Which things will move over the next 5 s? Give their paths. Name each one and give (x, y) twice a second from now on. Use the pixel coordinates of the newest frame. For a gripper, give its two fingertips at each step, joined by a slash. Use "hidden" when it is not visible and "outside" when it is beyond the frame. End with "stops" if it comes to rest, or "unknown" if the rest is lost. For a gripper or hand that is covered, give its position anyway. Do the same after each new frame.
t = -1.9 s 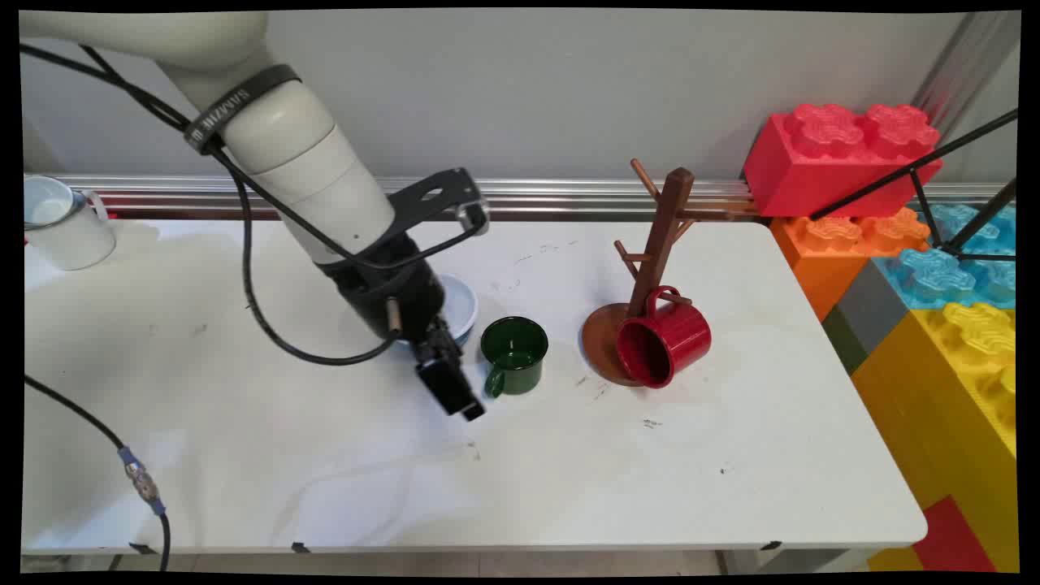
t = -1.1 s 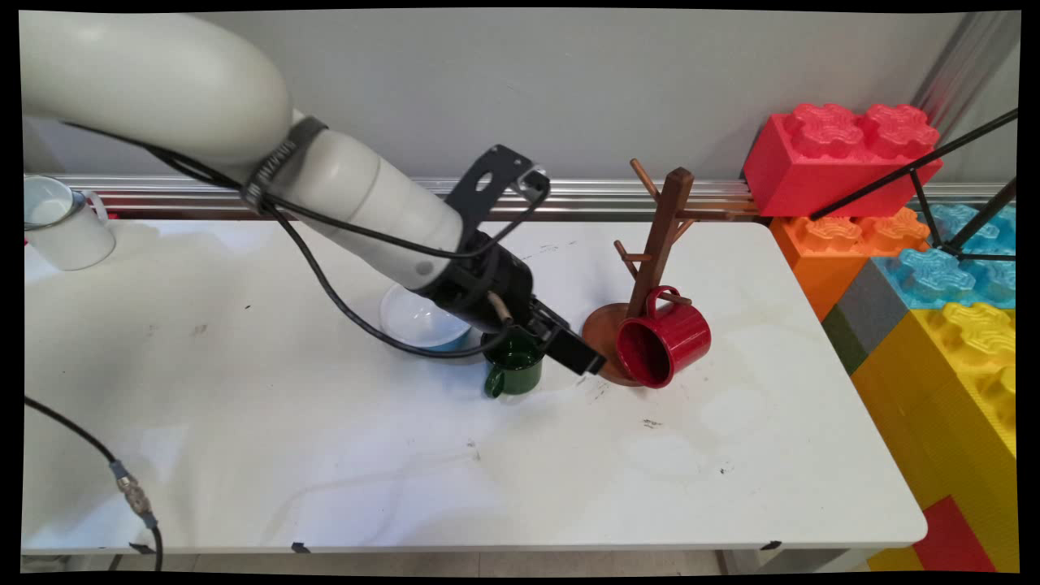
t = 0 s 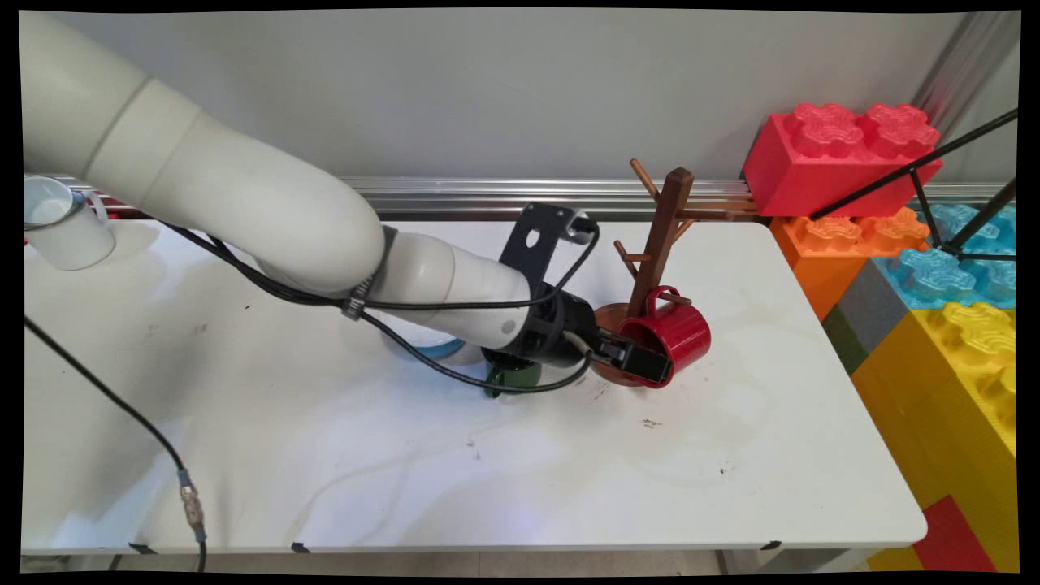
red mug: (665, 341) (665, 341) (665, 341) (665, 341) (665, 341) (665, 341) (668, 338) (673, 338) (675, 340) (682, 342) (696, 344)
black robot gripper: (665, 372)/(660, 359) (687, 374)/(678, 355) (704, 374)/(689, 349) (720, 368)/(699, 342) (730, 361)/(705, 333) (737, 354)/(712, 328) (729, 347)/(708, 329) (717, 345)/(704, 332) (717, 346)/(706, 333) (721, 346)/(711, 334) (731, 347)/(721, 337)

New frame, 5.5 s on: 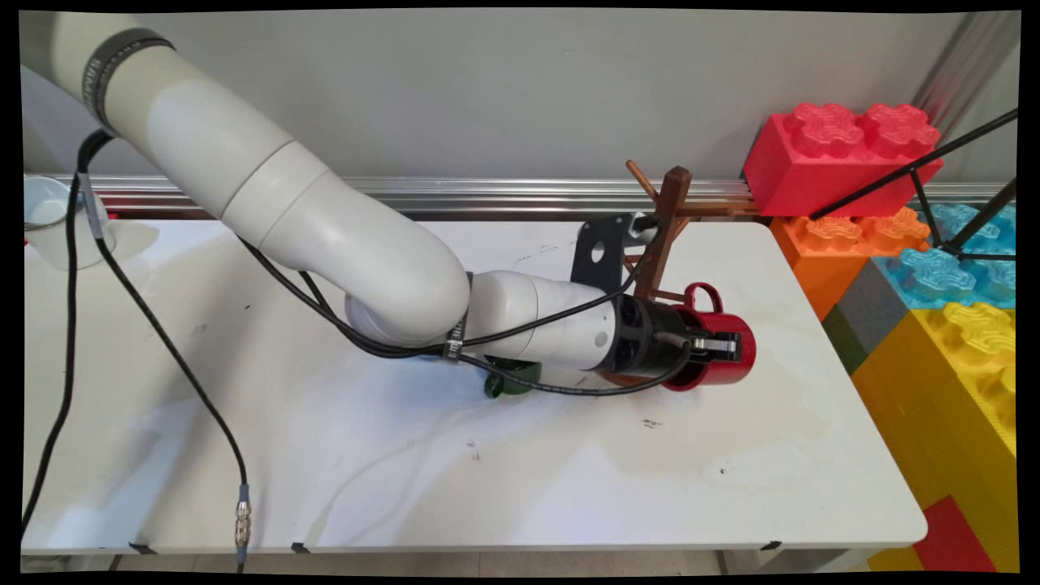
red mug: (710, 346) (720, 371) (717, 395) (691, 385) (668, 372) (641, 363) (609, 370) (583, 393) (572, 414) (571, 423) (574, 427)
black robot gripper: (741, 348)/(731, 340) (752, 376)/(742, 368) (749, 405)/(739, 397) (719, 406)/(711, 398) (689, 401)/(684, 393) (657, 400)/(654, 391) (623, 415)/(622, 404) (599, 443)/(596, 427) (589, 462)/(584, 443) (587, 472)/(582, 450) (589, 480)/(583, 453)

